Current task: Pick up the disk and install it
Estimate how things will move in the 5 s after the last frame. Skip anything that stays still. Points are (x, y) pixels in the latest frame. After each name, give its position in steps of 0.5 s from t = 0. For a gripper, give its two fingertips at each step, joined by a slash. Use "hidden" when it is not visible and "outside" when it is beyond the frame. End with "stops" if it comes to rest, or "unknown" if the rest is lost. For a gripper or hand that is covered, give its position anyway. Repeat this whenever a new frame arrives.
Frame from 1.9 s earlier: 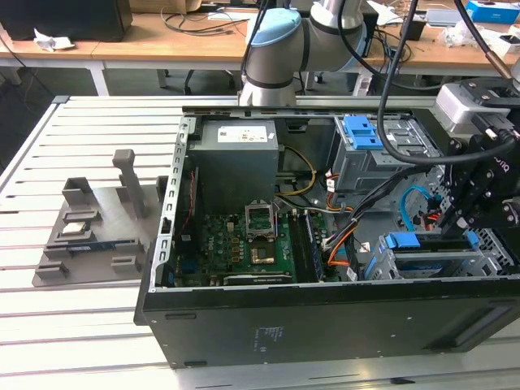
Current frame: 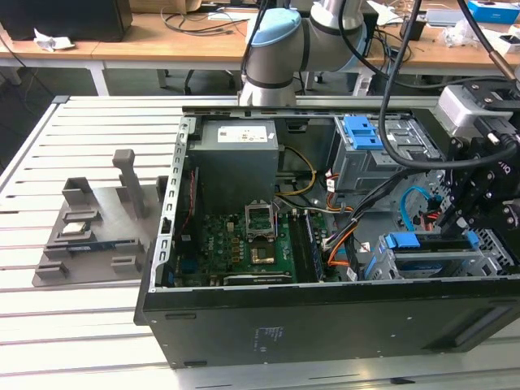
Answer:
gripper: (452, 225)/(454, 229) (451, 226)/(453, 230) (450, 227)/(452, 231) (449, 228)/(452, 232) (448, 225)/(453, 234) (457, 218)/(458, 221) (464, 211)/(464, 212) (468, 206)/(468, 206) (472, 202)/(472, 202) stops

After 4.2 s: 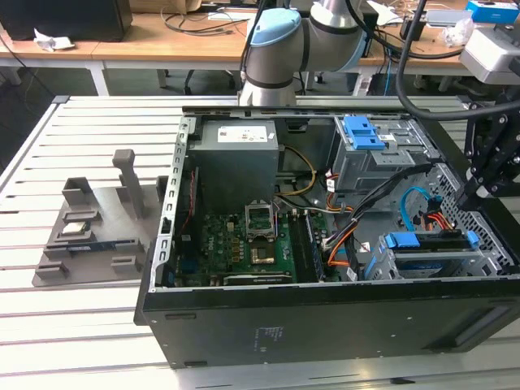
gripper: (472, 201)/(472, 202) (472, 201)/(472, 201) (472, 201)/(472, 201) (466, 192)/(479, 211) (447, 183)/(460, 203) (437, 188)/(450, 209) (434, 192)/(447, 212) (434, 192)/(446, 212) (437, 199)/(442, 206) (439, 201)/(441, 205) (443, 214)/(445, 219)

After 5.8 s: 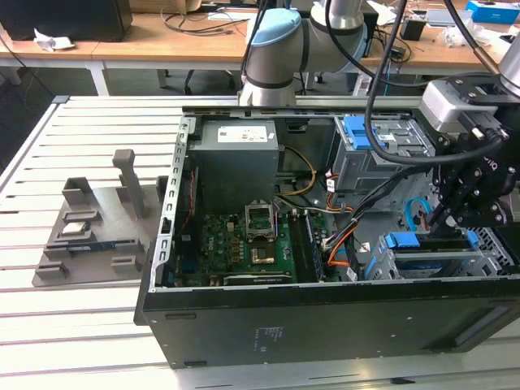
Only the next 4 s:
gripper: (442, 224)/(444, 228) (442, 225)/(445, 229) (442, 226)/(444, 230) (440, 227)/(443, 231) (439, 227)/(441, 231) (441, 227)/(443, 231) (441, 230)/(443, 234) (442, 224)/(447, 233) (452, 214)/(454, 218)

